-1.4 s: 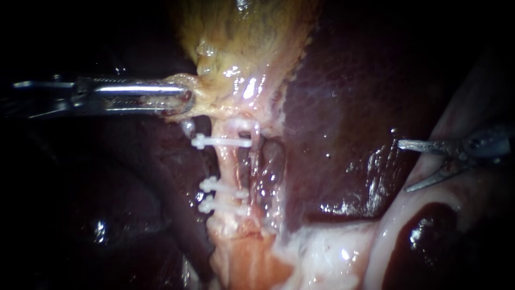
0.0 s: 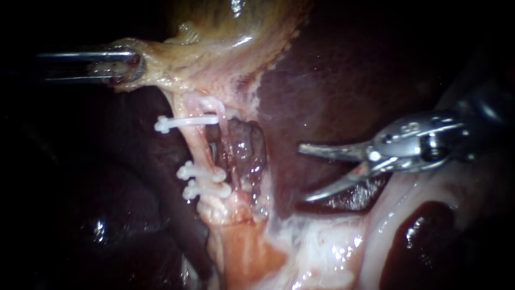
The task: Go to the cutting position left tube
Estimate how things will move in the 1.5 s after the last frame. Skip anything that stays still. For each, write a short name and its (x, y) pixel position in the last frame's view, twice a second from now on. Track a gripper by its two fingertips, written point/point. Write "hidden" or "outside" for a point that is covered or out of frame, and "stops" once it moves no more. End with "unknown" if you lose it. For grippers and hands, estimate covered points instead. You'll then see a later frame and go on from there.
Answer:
right gripper: (299, 149)/(305, 200) (229, 142)/(229, 187) (209, 138)/(205, 178) (178, 140)/(165, 174)

